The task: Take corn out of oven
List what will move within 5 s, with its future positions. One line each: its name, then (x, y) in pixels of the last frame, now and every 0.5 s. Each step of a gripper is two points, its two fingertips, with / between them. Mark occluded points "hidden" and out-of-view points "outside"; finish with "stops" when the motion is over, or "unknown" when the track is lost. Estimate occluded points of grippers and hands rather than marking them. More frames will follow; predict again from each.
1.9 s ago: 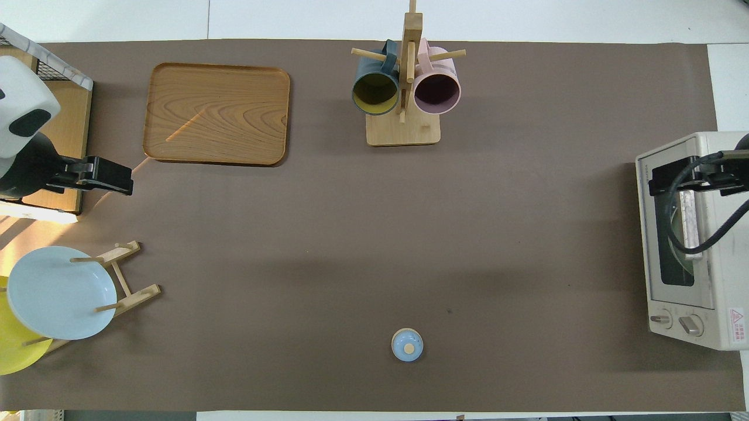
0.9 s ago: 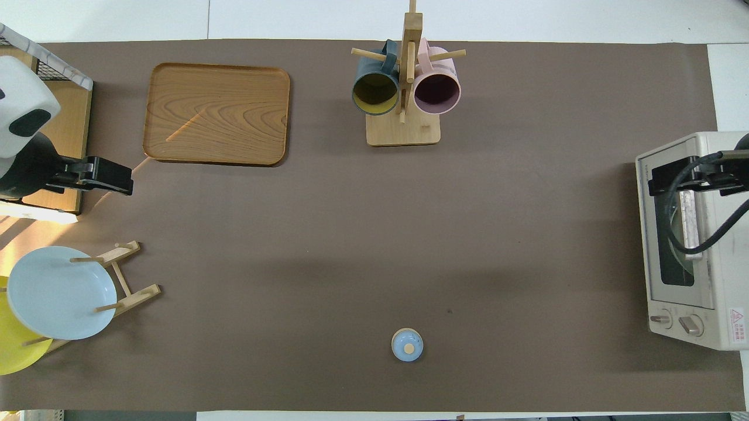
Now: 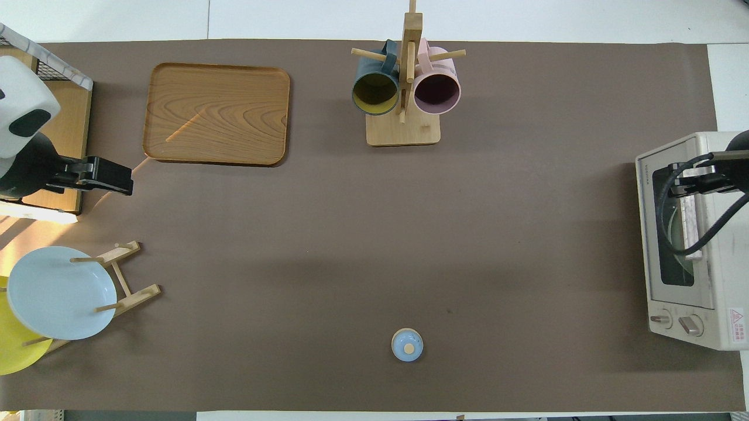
toaster oven door: (676, 222) (676, 222) (676, 222) (676, 222) (676, 222) (676, 222) (667, 223) (647, 224) (630, 226) (617, 228) (613, 229)
robot's left gripper: (124, 185)/(60, 185) (124, 185)/(60, 185) (124, 185)/(60, 185) (124, 185)/(60, 185) (124, 185)/(60, 185) (125, 185)/(60, 184) (125, 185)/(60, 184) (125, 184)/(60, 184) (142, 180)/(80, 178) (204, 190)/(152, 186) (227, 190)/(178, 186)
robot's right gripper: (674, 190)/(673, 190) (657, 201)/(656, 201) (679, 221)/(678, 221) (696, 227)/(695, 227) (697, 228)/(697, 227) (695, 226)/(695, 226) (679, 226)/(678, 226) (632, 226)/(632, 225) (597, 222)/(597, 222) (572, 221)/(572, 221) (568, 222)/(568, 222)

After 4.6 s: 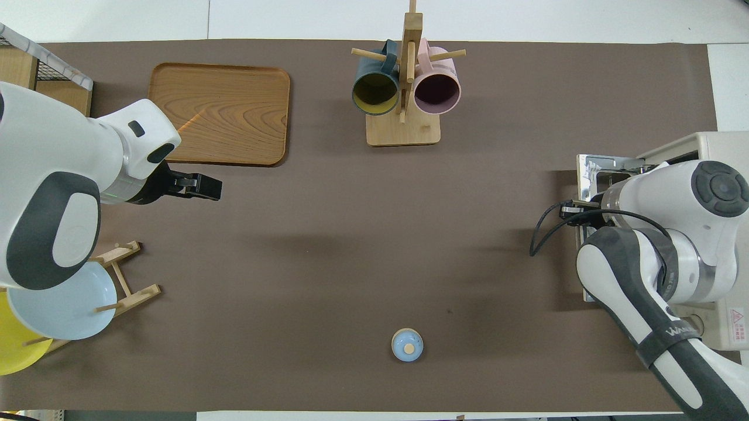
robot's left gripper: (214, 191)/(163, 187) (228, 190)/(178, 186) (230, 191)/(180, 186) (230, 191)/(181, 186) (232, 191)/(183, 186) stops
robot's right gripper: (571, 222)/(570, 222) (566, 223)/(565, 222) (561, 227)/(561, 227) (542, 223)/(541, 223) (595, 221)/(584, 219) (619, 232)/(598, 227) (622, 239)/(601, 235) (627, 242)/(605, 240) (633, 243)/(613, 241) (622, 241)/(620, 241) (561, 227)/(560, 227)

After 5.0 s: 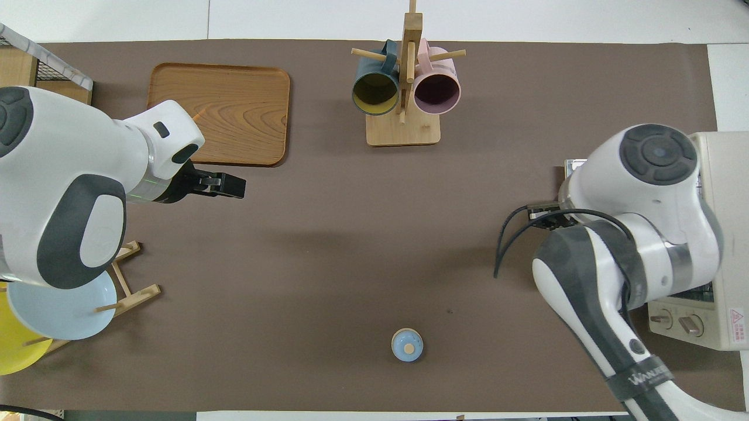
toaster oven door: (609, 229) (609, 229) (609, 229) (609, 229) (609, 229) (609, 229) (609, 229) (612, 229) (640, 226) (674, 222) (676, 222)
light green plate: hidden hidden (444, 228) (428, 225) (416, 222) stops
yellow corn cob: hidden hidden (455, 227) hidden hidden (417, 223) stops
robot's left gripper: (237, 189)/(188, 185) (237, 187)/(188, 183) (238, 186)/(189, 182) (238, 185)/(189, 181) (247, 182)/(199, 179) (325, 187)/(278, 180) (400, 222)/(357, 207) (430, 233)/(390, 216) (436, 230)/(396, 214) (439, 241)/(401, 226) (435, 240)/(402, 228)
robot's right gripper: (555, 226)/(554, 226) (480, 227)/(479, 227) (396, 222)/(395, 222) (381, 212)/(371, 210) (431, 205)/(430, 205) (514, 215)/(514, 215) (544, 231)/(543, 231) (562, 231)/(562, 231) (586, 227)/(586, 227) (686, 223)/(685, 223) (690, 223)/(687, 223)

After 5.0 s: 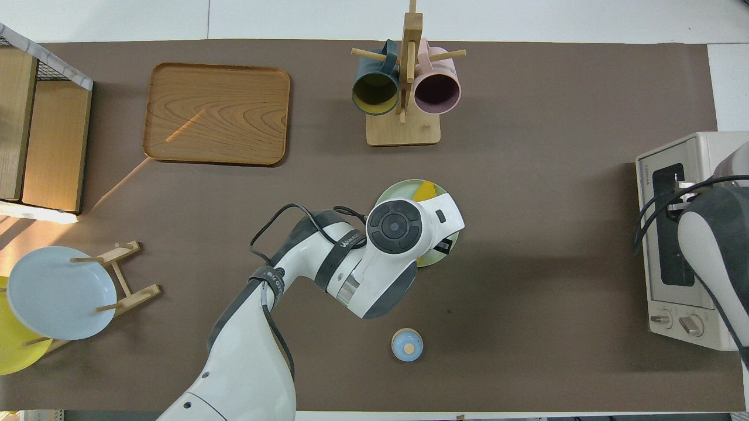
yellow corn cob: (417, 223) (416, 215) (392, 200) (284, 151) (218, 110) (220, 99) (225, 99) stops
robot's left gripper: (437, 240)/(401, 228) (429, 226)/(406, 220) (373, 198)/(347, 195) (266, 143)/(240, 146) (221, 120)/(197, 124) (233, 104)/(211, 107) (238, 102)/(206, 106) (235, 98)/(194, 103) (200, 108)/(149, 114) (143, 155)/(82, 161) (143, 188)/(81, 193)
robot's right gripper: (689, 223)/(688, 223) (730, 220)/(693, 219) outside/(713, 224) outside/(713, 217) outside/(711, 218) outside/(712, 213) outside/(709, 211) outside/(697, 211) outside/(698, 210) stops

